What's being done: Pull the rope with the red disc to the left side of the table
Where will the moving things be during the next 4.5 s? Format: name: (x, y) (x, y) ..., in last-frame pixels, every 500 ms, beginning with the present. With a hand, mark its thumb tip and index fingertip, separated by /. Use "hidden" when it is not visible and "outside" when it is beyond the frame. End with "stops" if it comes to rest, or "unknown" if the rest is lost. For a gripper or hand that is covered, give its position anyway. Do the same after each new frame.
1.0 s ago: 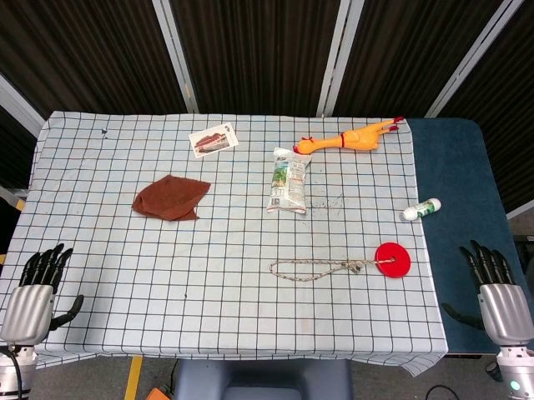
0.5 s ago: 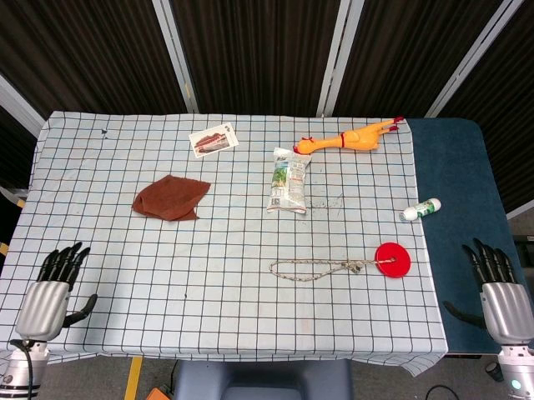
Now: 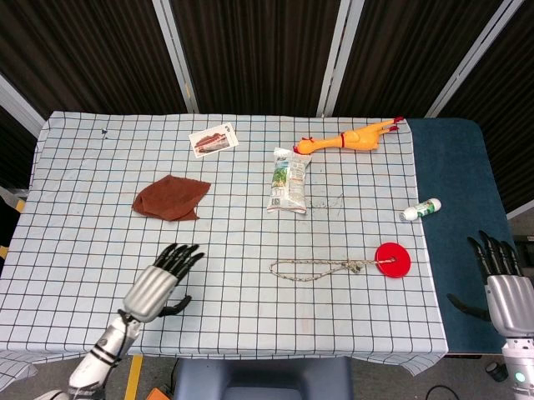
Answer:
red disc: (392, 260) (392, 260) (392, 260) (392, 260) (377, 262) (349, 264) (251, 263) (132, 261) stops
beige knotted rope loop: (325, 268) (325, 268) (325, 268) (325, 268) (312, 276) (284, 269) (185, 256) (63, 255) (67, 250) (107, 252)
left robot hand: (190, 297)/(204, 254) (252, 294)/(277, 261) (262, 293)/(288, 265) (260, 291)/(278, 271) (256, 284)/(265, 272) (226, 270)/(233, 258) (173, 249)/(177, 234) outside (18, 238)/(14, 230) (92, 266)/(88, 220)
right robot hand: (447, 294)/(467, 238) (464, 296)/(490, 240) (464, 294)/(490, 238) (465, 293)/(492, 238) (461, 294)/(487, 238) (457, 294)/(483, 238) (452, 293)/(475, 237) (442, 294)/(461, 238) stops

